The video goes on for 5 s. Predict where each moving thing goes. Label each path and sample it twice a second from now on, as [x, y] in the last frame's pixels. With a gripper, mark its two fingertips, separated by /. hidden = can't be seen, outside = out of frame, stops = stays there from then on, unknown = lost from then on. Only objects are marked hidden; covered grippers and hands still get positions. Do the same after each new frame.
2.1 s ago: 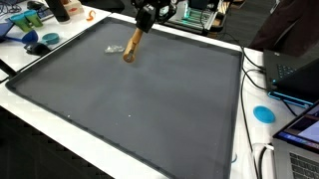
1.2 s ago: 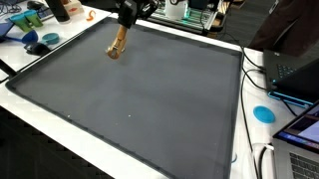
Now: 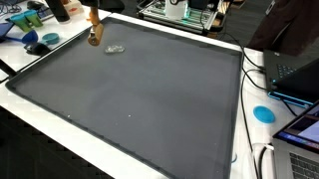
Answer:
wooden hand roller: [95, 28] [95, 26] [95, 27] [92, 24] [90, 23] [88, 22] [87, 21] [87, 21] [88, 21] [92, 21] [100, 22]
gripper: outside/[100, 2] outside outside/[98, 1] outside outside [71, 0]/outside outside [69, 0]/outside [70, 1]/outside [75, 2]/outside [84, 2]/outside

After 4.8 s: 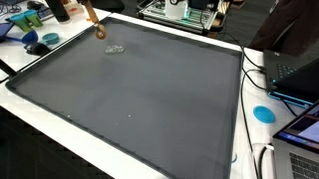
wooden hand roller: [96, 22] [106, 24] [114, 26] [120, 28] [123, 24] [126, 21] [125, 20] [124, 19] [124, 23] [124, 36] [124, 44]
gripper: [80, 2]/outside [91, 2]/outside [99, 2]/[112, 1] [109, 1]/[123, 1] outside outside outside outside outside [119, 14]/[131, 17] [119, 21]/[130, 24]

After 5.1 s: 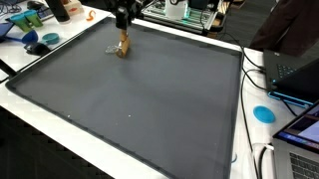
wooden hand roller: [123, 44] [121, 45] [120, 45] [118, 45] [116, 45] [114, 45] [112, 45] [109, 43] [104, 42] [98, 40] [97, 40]
gripper: [118, 21]/[129, 24] [117, 22]/[128, 25] [116, 22]/[127, 25] [114, 23]/[125, 26] [112, 23]/[123, 27] [110, 23]/[121, 27] [108, 22]/[119, 27] [104, 21]/[115, 25] [100, 19]/[110, 24] [92, 18]/[102, 23] [90, 18]/[100, 23]

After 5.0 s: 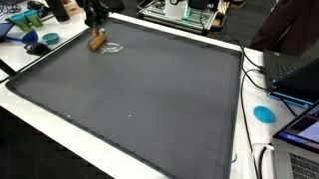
wooden hand roller: [97, 40] [89, 30] [96, 22] [103, 13] [111, 18] [119, 26] [121, 30] [121, 32] [121, 34] [115, 33] [109, 32]
gripper: [90, 18]/[100, 23] [84, 6]/[95, 12] outside outside outside outside/[135, 1] [124, 2]/[137, 9] [126, 3]/[139, 11] [123, 3]/[138, 12] [119, 3]/[134, 12] [111, 1]/[127, 10]

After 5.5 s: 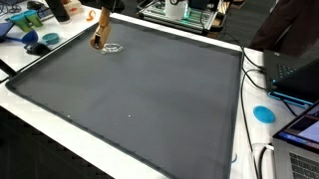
wooden hand roller: [102, 31] [94, 23] [88, 17] [87, 15] [87, 14] [90, 15] [92, 13] [90, 11] [88, 11] stops
gripper: outside/[115, 5] outside outside outside outside outside outside outside outside outside outside

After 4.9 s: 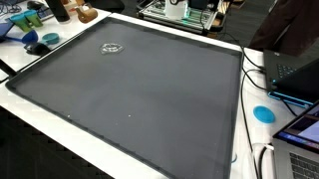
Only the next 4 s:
wooden hand roller: [85, 10] [90, 12] [97, 14] [105, 17] [110, 20] [114, 24] [117, 27] [119, 35] [113, 39]
gripper: outside outside outside outside [98, 1]/outside [105, 7]/[114, 3] [107, 10]/[116, 6] [108, 17]/[116, 12] [101, 21]/[110, 17]

